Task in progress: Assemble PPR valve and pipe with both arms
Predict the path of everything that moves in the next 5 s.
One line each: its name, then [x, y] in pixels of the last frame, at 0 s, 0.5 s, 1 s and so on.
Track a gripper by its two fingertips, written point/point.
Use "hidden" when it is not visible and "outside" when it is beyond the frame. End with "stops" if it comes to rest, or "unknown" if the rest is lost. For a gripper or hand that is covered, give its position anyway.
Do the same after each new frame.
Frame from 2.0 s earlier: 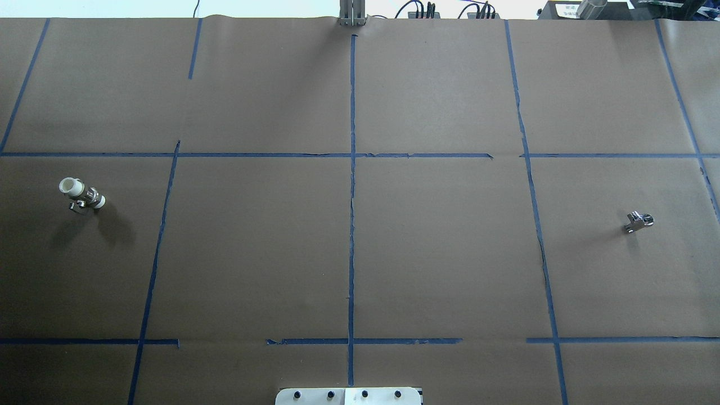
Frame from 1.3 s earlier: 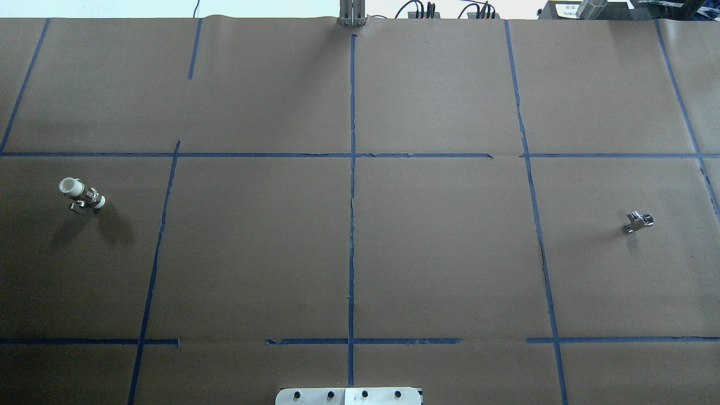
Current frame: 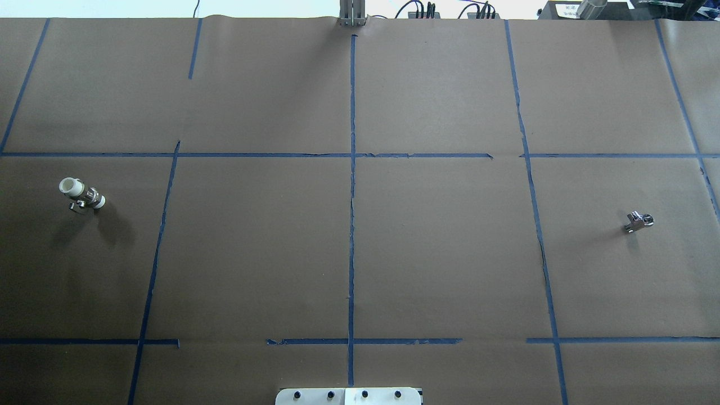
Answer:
white PPR valve with metal body: [83, 195] [83, 195] [83, 195] [83, 195] [83, 195] [97, 183] [112, 171] [194, 182] [280, 195] [339, 214] [346, 220]
robot's left gripper: outside/[18, 160] [39, 185]/[81, 183] [51, 188]/[93, 187] [48, 185]/[91, 185] [52, 188]/[93, 188] [69, 190]/[86, 190] [85, 174]/[102, 174] [182, 172]/[200, 172] [299, 195]/[317, 193] [335, 212]/[353, 211] [339, 216]/[356, 216]

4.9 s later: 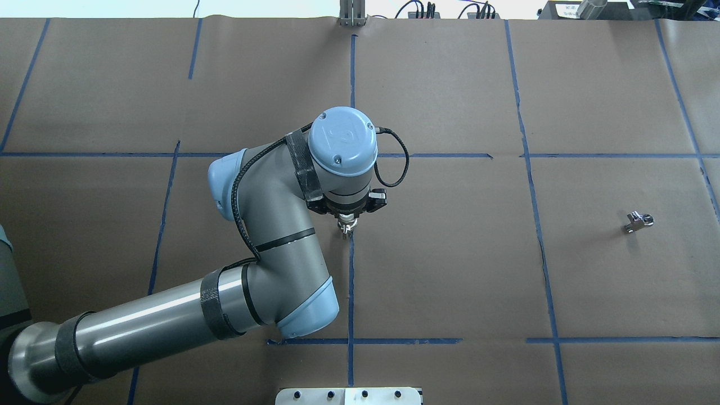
robot's left gripper: [339, 215]/[356, 215] [339, 219]/[357, 218] [338, 219]/[358, 219] [331, 217]/[368, 216] [293, 197]/[339, 199] [151, 163]/[195, 175] outside outside outside stops
robot's right gripper: outside outside outside outside outside outside outside outside [661, 202]/[694, 188] [628, 218]/[659, 200] [625, 224]/[649, 210]

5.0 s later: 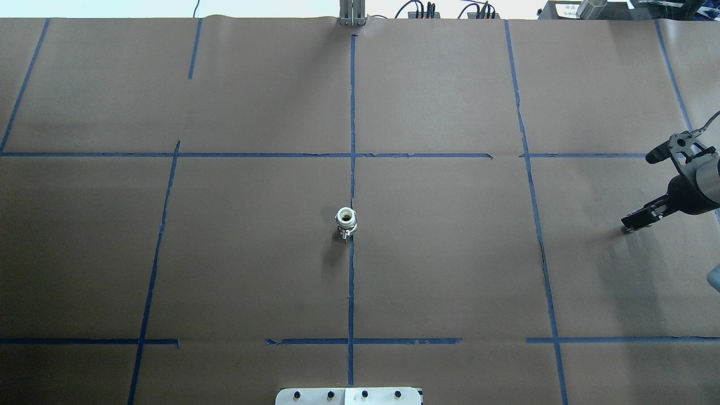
small chrome pipe fitting: [639, 222] [636, 222] [613, 204] [590, 185] [555, 176] [493, 175] [448, 178] [420, 182] [373, 205] [342, 201] [339, 201]
robot's right gripper: [625, 224]/[649, 210] [629, 220]/[638, 215] [610, 205]/[619, 200] [579, 181]/[589, 176] [531, 173]/[541, 168] [471, 172]/[482, 166] [435, 178]/[446, 171] [402, 184]/[413, 177] [362, 205]/[373, 197] [333, 199]/[345, 193] [329, 199]/[343, 196]

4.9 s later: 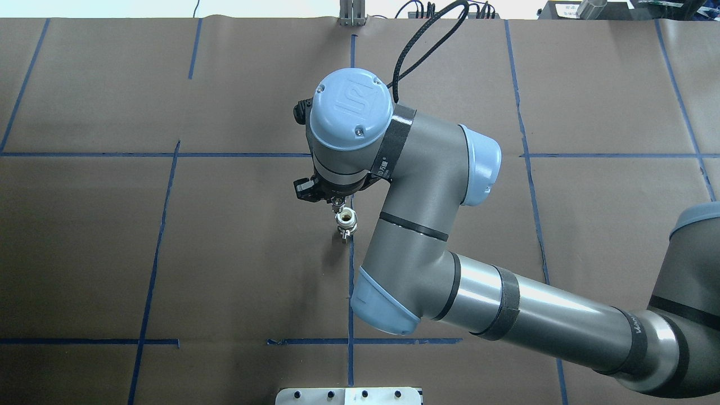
robot's right gripper: [329, 198]/[343, 195] [335, 200]/[349, 199] [335, 203]/[349, 202] [334, 205]/[348, 203] [337, 204]/[351, 202] [339, 204]/[353, 203] [338, 206]/[352, 204] [339, 208]/[353, 206] stops

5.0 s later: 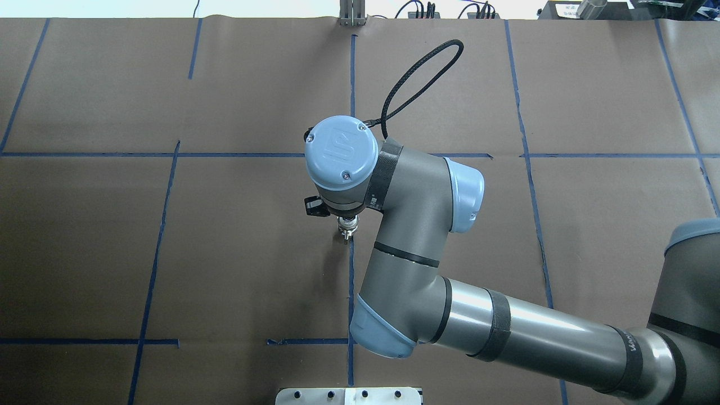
robot's right gripper: [341, 212]/[354, 209] [341, 212]/[354, 209] [341, 212]/[355, 209] [336, 213]/[359, 207] [322, 203]/[368, 194] [355, 164]/[402, 155] [472, 117]/[514, 104] [603, 117]/[640, 102] [719, 146]/outside outside outside

